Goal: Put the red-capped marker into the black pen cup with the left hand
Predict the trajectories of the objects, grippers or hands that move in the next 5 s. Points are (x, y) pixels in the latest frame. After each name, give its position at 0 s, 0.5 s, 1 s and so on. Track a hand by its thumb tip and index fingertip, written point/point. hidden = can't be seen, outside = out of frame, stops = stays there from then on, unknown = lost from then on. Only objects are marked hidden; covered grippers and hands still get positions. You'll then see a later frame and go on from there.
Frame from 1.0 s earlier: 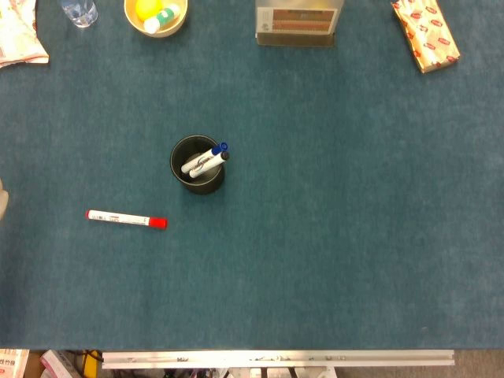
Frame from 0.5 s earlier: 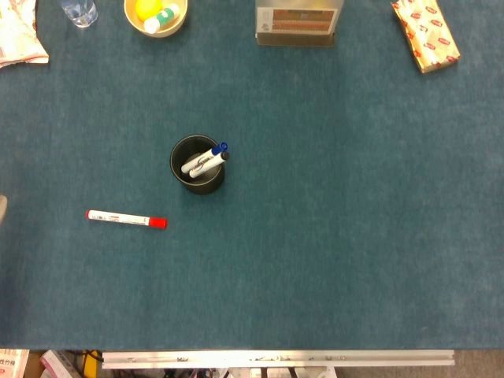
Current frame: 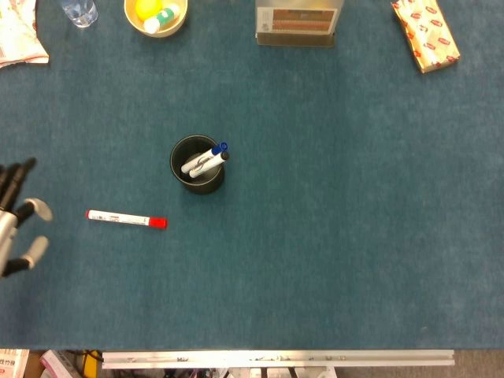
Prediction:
red-capped marker: (126, 219) (126, 219) (126, 219) (126, 219) (126, 219) (126, 219) (126, 219) (125, 220) (124, 211) (127, 195) (151, 185)
left robot hand: (45, 239)/(50, 219) (85, 243)/(92, 220) (107, 235)/(116, 213) (117, 229)/(125, 208) (120, 227)/(129, 207) (119, 227)/(126, 209) (117, 226)/(124, 211) (115, 222)/(122, 212) (114, 213)/(121, 204) (117, 199)/(123, 189) (141, 189)/(147, 179)

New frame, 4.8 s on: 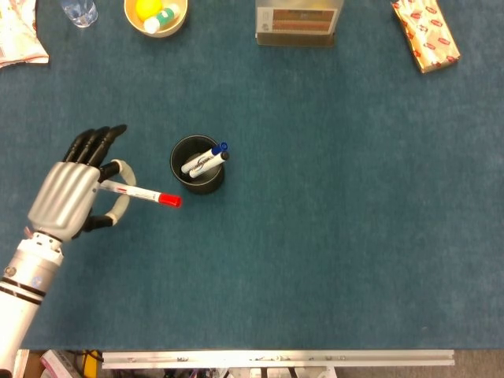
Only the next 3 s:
red-capped marker: (135, 191) (175, 175) (198, 158) (198, 148) (209, 159) (202, 178) (204, 174)
black-capped marker: (209, 165) (209, 165) (209, 165) (209, 165) (209, 165) (208, 155) (209, 154)
left robot hand: (126, 195)/(131, 185) (165, 180)/(170, 169) (188, 165)/(194, 153) (191, 158)/(195, 145) (204, 169)/(207, 154) (218, 197)/(213, 135) (197, 188)/(187, 115)

